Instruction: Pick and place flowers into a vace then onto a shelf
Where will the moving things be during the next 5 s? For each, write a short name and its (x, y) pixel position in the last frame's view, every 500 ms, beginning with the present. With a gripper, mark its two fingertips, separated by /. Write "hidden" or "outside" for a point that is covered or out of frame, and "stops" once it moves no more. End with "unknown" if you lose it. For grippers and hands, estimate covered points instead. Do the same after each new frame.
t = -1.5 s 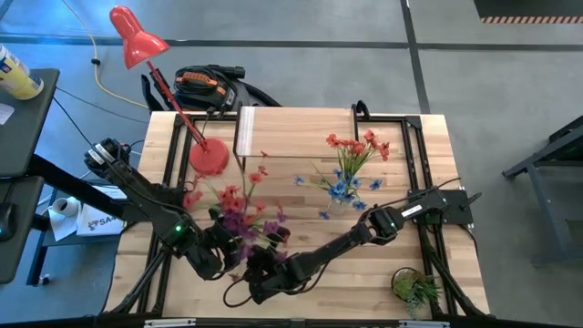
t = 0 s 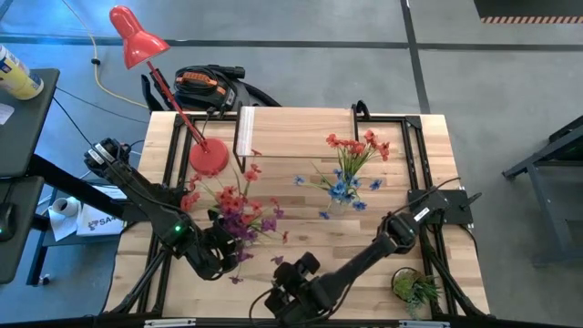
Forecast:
robot's right gripper: (273, 279)/(286, 265) (270, 274)/(280, 261) (282, 245)/(285, 236) (272, 246)/(278, 239) (258, 248)/(265, 241) (249, 255)/(255, 248) (246, 250)/(252, 243) (241, 259)/(246, 253) (240, 253)/(252, 238) (232, 246)/(245, 227) (229, 239)/(242, 221)

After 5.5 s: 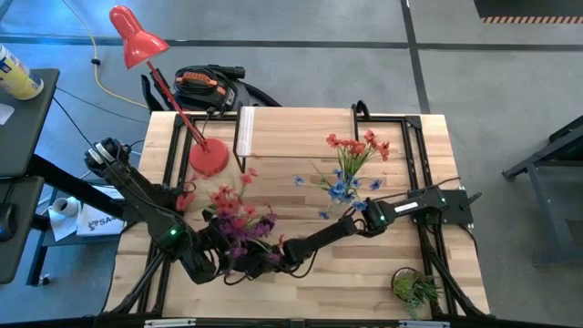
glass vase with red and purple flowers: (235, 218) (229, 217) (227, 211) (229, 206) (234, 206) (239, 208) (245, 208) (250, 209) (258, 201) (264, 198) (262, 204)
robot's left gripper: (241, 229)/(244, 237) (237, 232)/(240, 241) (228, 230)/(232, 248) (214, 229)/(220, 247) (205, 225)/(214, 241) stops
robot's right gripper: (232, 232)/(242, 218) (233, 231)/(243, 217) (233, 229)/(243, 216) (234, 222)/(244, 210) (231, 223)/(243, 212) (229, 208)/(244, 198) (227, 204)/(243, 192) (234, 229)/(249, 216) (240, 222)/(254, 212) (250, 220)/(263, 210) (252, 222)/(264, 212)

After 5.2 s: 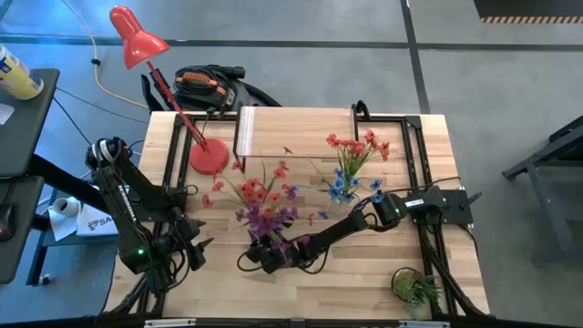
robot's left gripper: (206, 223)/(215, 240) (206, 223)/(214, 239) (216, 236)/(222, 254) (247, 226)/(252, 241) (255, 222)/(260, 240) (263, 224)/(266, 237) stops
robot's right gripper: (249, 227)/(261, 214) (250, 229)/(262, 216) (254, 235)/(265, 221) (252, 237)/(263, 223) (252, 237)/(263, 223) (252, 239)/(262, 225) (253, 243)/(263, 228) (258, 239)/(268, 224) (257, 235)/(268, 221) (258, 240)/(269, 224) (258, 241)/(270, 225)

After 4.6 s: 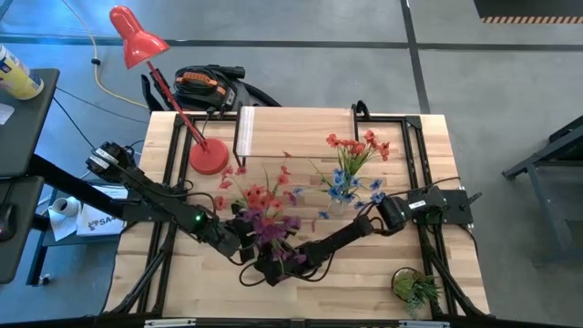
glass vase with red and purple flowers: (263, 212) (263, 211) (263, 211) (265, 213) (266, 214) (259, 210) (249, 207) (243, 206) stops
robot's left gripper: (262, 223)/(265, 234) (262, 222)/(265, 233) (262, 223)/(265, 233) (263, 224)/(265, 235) (260, 222)/(262, 233) (256, 216)/(260, 232) (240, 209)/(246, 228) (228, 205)/(236, 223) (227, 203)/(237, 220) (222, 205)/(230, 224) (198, 215)/(205, 234)
robot's right gripper: (257, 241)/(269, 225) (257, 241)/(270, 224) (261, 258)/(275, 238) (299, 284)/(313, 264) (310, 290)/(323, 269) (302, 280)/(315, 260) (300, 277)/(313, 256) (298, 274)/(311, 253) (297, 276)/(310, 255) (297, 275)/(309, 254) (300, 274)/(316, 255)

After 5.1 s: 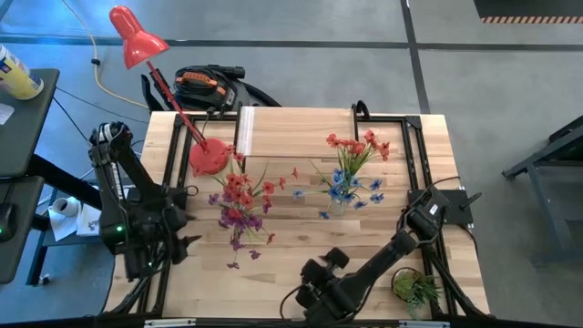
robot's left gripper: (196, 218)/(203, 236) (193, 222)/(199, 240) (193, 224)/(199, 243) (192, 227)/(198, 245) (193, 226)/(199, 245) (193, 228)/(199, 247) (193, 229)/(199, 247) (194, 233)/(199, 252) (192, 243)/(197, 261) (194, 249)/(197, 268) (194, 248)/(197, 267)
robot's right gripper: (303, 276)/(319, 256) (310, 286)/(323, 264) (314, 286)/(327, 264) (316, 285)/(329, 263) (318, 281)/(331, 260) (321, 269)/(334, 248) (306, 277)/(320, 256) (287, 284)/(303, 265) (280, 289)/(297, 271) (286, 294)/(303, 275) (290, 300)/(307, 280)

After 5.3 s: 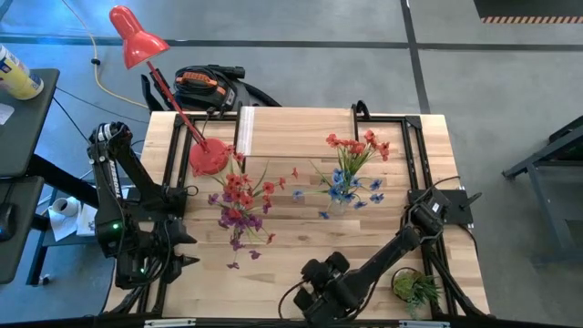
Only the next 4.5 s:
robot's left gripper: (196, 242)/(199, 261) (197, 241)/(201, 260) (196, 243)/(200, 261) (194, 246)/(198, 264) (195, 247)/(199, 265) (198, 248)/(201, 266) (198, 246)/(201, 265) (201, 239)/(205, 257) (205, 234)/(209, 251) (206, 229)/(210, 246)
robot's right gripper: (301, 285)/(318, 265) (313, 261)/(331, 242) (298, 272)/(315, 253) (286, 300)/(303, 282) (278, 296)/(294, 280) (296, 303)/(311, 286) (341, 284)/(357, 271) (351, 267)/(366, 257) (349, 239)/(364, 229) (350, 238)/(360, 228)

